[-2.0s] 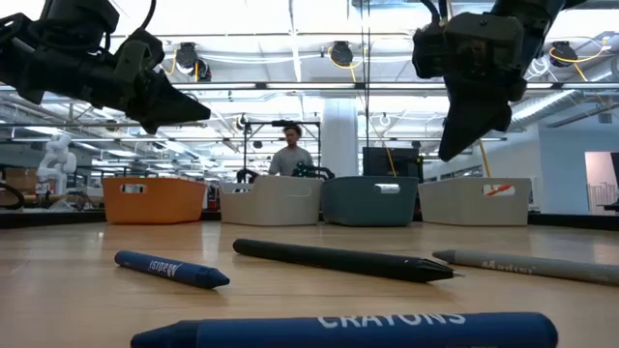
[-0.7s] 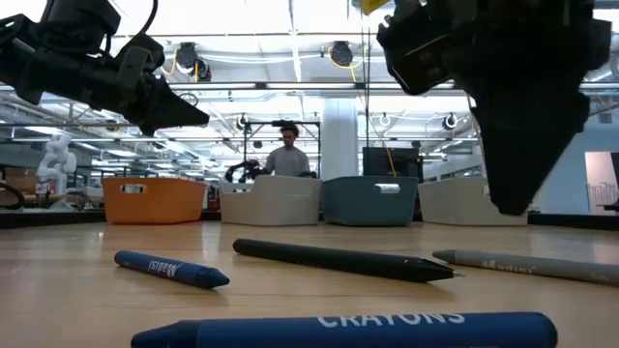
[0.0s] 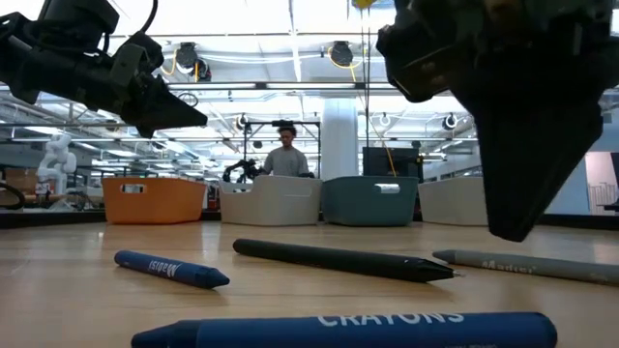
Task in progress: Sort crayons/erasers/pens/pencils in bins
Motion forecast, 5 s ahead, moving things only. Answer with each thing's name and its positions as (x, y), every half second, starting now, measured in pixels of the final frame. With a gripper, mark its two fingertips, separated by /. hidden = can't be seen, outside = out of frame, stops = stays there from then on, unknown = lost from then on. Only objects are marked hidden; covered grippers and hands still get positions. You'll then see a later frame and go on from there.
gray crayon: (539, 267) (546, 261) (553, 256) (474, 170) (380, 130) hidden hidden hidden hidden hidden hidden
robot's left gripper: (207, 120)/(207, 120) (207, 121)/(207, 120) (207, 122)/(207, 122) (207, 123)/(207, 122) (207, 121)/(207, 120) (207, 122)/(207, 122) (205, 126)/(205, 126) (203, 131)/(203, 131) (188, 141)/(188, 141) (178, 160)/(177, 160) (230, 170)/(227, 170)
robot's right gripper: (504, 240)/(513, 243) (542, 286)/(545, 281) (543, 274)/(544, 271) (469, 184)/(471, 184) (368, 117)/(371, 118) (357, 169)/(359, 170) (363, 200)/(365, 200) (364, 203)/(368, 203) (362, 139)/(363, 139) (376, 133)/(376, 133) (372, 119)/(372, 119)

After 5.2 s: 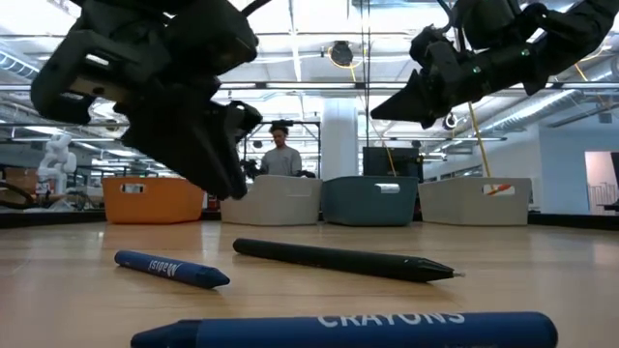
black pen: (346, 261) (346, 261) (358, 249) (366, 249) (370, 249) (372, 247) (372, 246) (372, 246) (371, 218) (340, 185) (309, 151)
robot's left gripper: (240, 192)/(227, 192) (273, 252)/(253, 260) (256, 281)/(252, 283) (264, 284)/(261, 286) (267, 282)/(265, 284) (277, 277)/(274, 279) (280, 247)/(273, 250) (250, 205)/(244, 205) (222, 140)/(222, 139) (203, 136)/(203, 136) (210, 143)/(210, 142)
robot's right gripper: (371, 115)/(371, 115) (371, 104)/(371, 104) (400, 132)/(400, 132) (452, 190)/(442, 200) (457, 248)/(445, 248) (451, 267)/(446, 263) (460, 277)/(457, 275) (455, 276)/(453, 274) (435, 228)/(434, 228) (364, 117)/(366, 120) (314, 90)/(316, 93)

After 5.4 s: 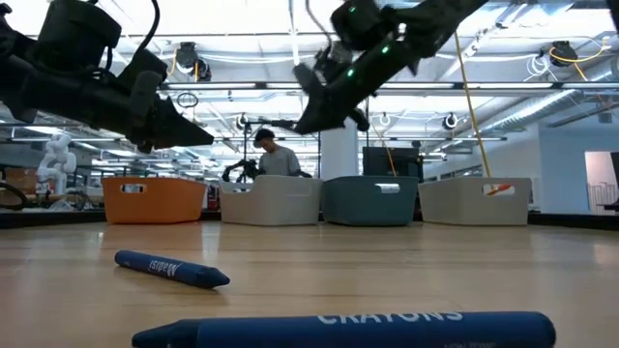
robot's left gripper: (213, 140)/(214, 140) (214, 140)/(214, 140) (214, 140)/(214, 140) (214, 140)/(214, 140) (214, 140)/(214, 139) (214, 141)/(214, 141) (241, 146)/(241, 146) (288, 174)/(288, 174) (268, 187)/(268, 187) (258, 162)/(258, 162) (268, 167)/(277, 166)
robot's right gripper: (297, 127)/(300, 129) (291, 167)/(294, 168) (288, 183)/(291, 184) (288, 185)/(291, 185) (289, 186)/(293, 188) (289, 173)/(293, 174) (320, 138)/(321, 138) (371, 109)/(371, 109) stops

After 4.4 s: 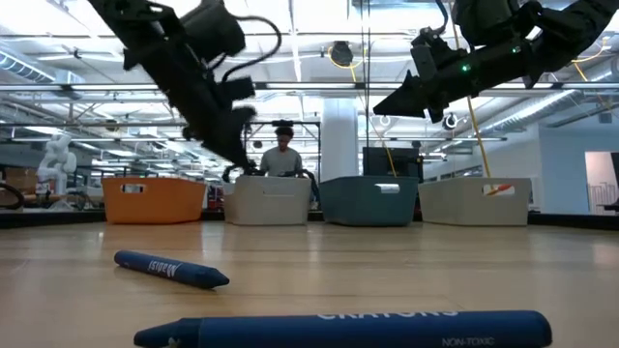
light gray plastic bin: (267, 200) (267, 200) (267, 200) (268, 200) (257, 199) stops
robot's left gripper: (246, 173)/(246, 173) (270, 164)/(277, 163) (276, 185)/(283, 188) (273, 194)/(273, 194) (249, 193)/(249, 194) (250, 190)/(249, 192) (246, 179)/(244, 185) (228, 162)/(227, 170) (228, 132)/(228, 132) (237, 126)/(237, 126) (237, 127)/(237, 126)
robot's right gripper: (374, 110)/(374, 110) (373, 109)/(373, 109) (373, 109)/(373, 109) (373, 109)/(373, 109) (373, 108)/(373, 108) (372, 105)/(372, 105) (372, 105)/(372, 105) (372, 105)/(372, 105) (371, 104)/(371, 104) (383, 97)/(383, 97) (433, 128)/(433, 128)

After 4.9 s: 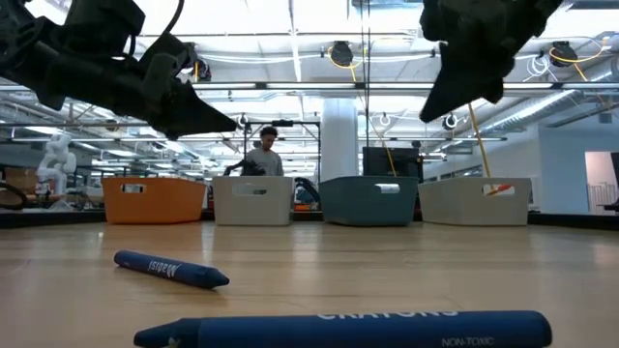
gray crayon: hidden hidden hidden hidden hidden hidden (491, 102) (420, 110) (348, 117) hidden hidden
robot's left gripper: (236, 127)/(236, 126) (237, 128)/(237, 127) (237, 126)/(237, 126) (234, 124)/(234, 124) (232, 125)/(232, 124) (231, 129)/(231, 129) (231, 133)/(231, 133) (231, 135)/(231, 135) (230, 146)/(230, 146) (227, 156)/(227, 156) (222, 164)/(222, 164)
robot's right gripper: (423, 120)/(423, 120) (534, 161)/(534, 161) outside outside outside outside outside (351, 81)/(353, 84) (346, 130)/(348, 131) (361, 194)/(363, 194) (356, 192)/(360, 193)

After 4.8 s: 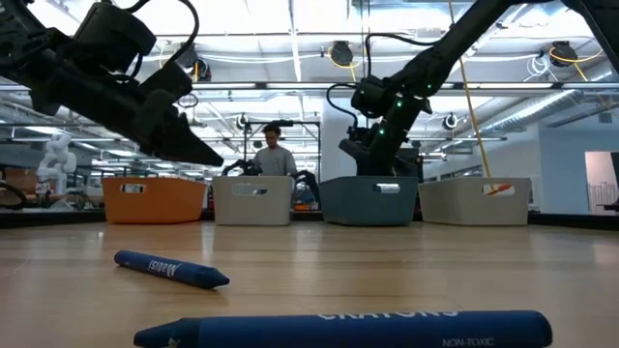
blue crayon: (344, 332) (344, 332) (344, 332) (344, 332) (344, 332) (344, 332) (344, 332) (340, 333) (339, 333) (340, 256) (342, 179)
blue crayon: (171, 269) (171, 269) (171, 269) (171, 269) (171, 269) (171, 269) (171, 269) (171, 269) (171, 269) (167, 263) (162, 258)
robot's left gripper: (223, 163)/(223, 162) (223, 164)/(223, 164) (222, 164)/(222, 164) (201, 174)/(201, 174) (173, 162)/(172, 162) (169, 150)/(169, 150) (163, 145)/(163, 145) (164, 146)/(164, 146) (165, 146)/(164, 146) (167, 147)/(167, 146) (171, 155)/(170, 155)
robot's right gripper: (356, 192)/(359, 193) (354, 180)/(359, 181) (320, 124)/(321, 125) (318, 125)/(318, 125) (348, 107)/(348, 108) (352, 90)/(352, 90) (507, 168)/(463, 179) (531, 313)/(473, 283) outside/(462, 341) outside (403, 182)/(401, 182)

